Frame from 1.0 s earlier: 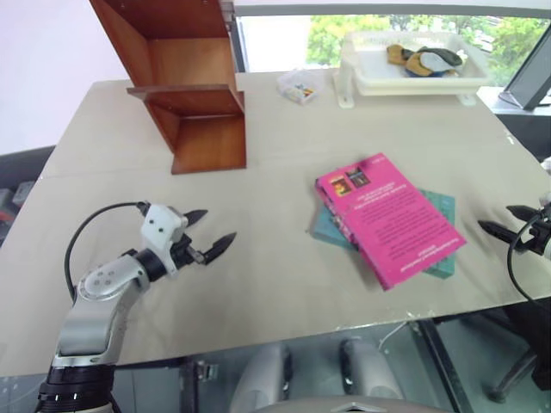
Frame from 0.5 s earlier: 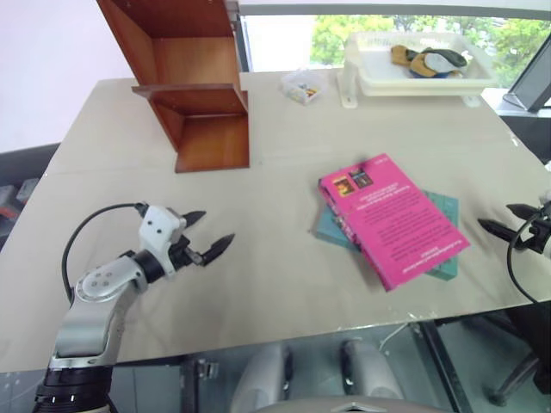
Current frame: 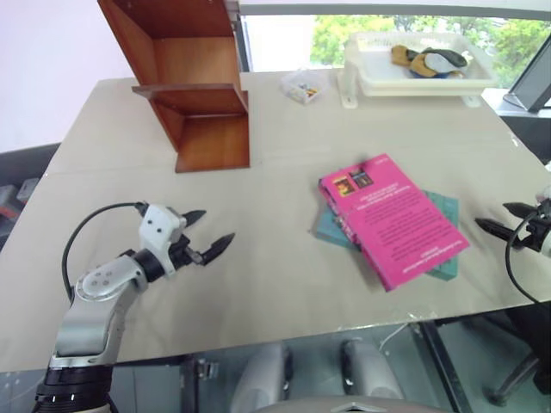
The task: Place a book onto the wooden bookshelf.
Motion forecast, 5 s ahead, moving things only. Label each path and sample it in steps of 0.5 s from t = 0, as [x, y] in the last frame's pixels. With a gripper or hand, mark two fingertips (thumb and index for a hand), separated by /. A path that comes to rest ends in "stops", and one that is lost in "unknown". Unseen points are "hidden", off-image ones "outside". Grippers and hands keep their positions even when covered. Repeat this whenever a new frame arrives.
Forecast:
pink book: [390, 216] [381, 215] [343, 201] [325, 191] [321, 190] [330, 191] [330, 191] [326, 180] [362, 87] [325, 74] [288, 61]
teal book: [391, 223] [384, 219] [350, 207] [334, 198] [331, 196] [337, 199] stops
left gripper: [207, 211]/[235, 232] [216, 213]/[240, 238] [213, 212]/[229, 247] [218, 213]/[234, 246] [261, 212]/[275, 226] [296, 212]/[292, 223] [313, 213]/[305, 225] [313, 215]/[306, 226] [332, 160]/[324, 166] [296, 110]/[290, 120] [259, 59]/[256, 73]
right gripper: [502, 204]/[474, 219] [462, 234]/[448, 251] [417, 226]/[403, 244] [412, 217]/[397, 235] [456, 200]/[436, 223] [457, 231]/[453, 274] [457, 232]/[455, 280] [458, 231]/[455, 276] [462, 213]/[455, 256] [477, 171]/[477, 209] [491, 130]/[498, 162]

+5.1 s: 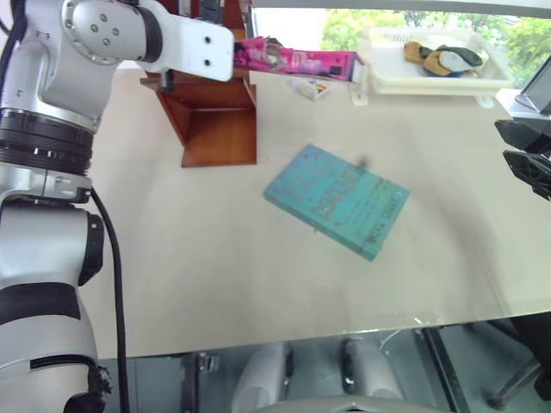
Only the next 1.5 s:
pink book: [281, 59] [191, 53] [189, 69] [184, 71]
teal book: [336, 198] [331, 198] [326, 197] [324, 198]
left gripper: [251, 49]/[250, 64] [176, 45]/[176, 63] [165, 56]/[164, 79] [166, 87]/[191, 135]
right gripper: [494, 122]/[503, 152] [485, 119]/[493, 150] [492, 119]/[499, 148] [496, 144]/[498, 170]
human hand: outside outside [522, 97]/[517, 103] [548, 88]/[542, 89]

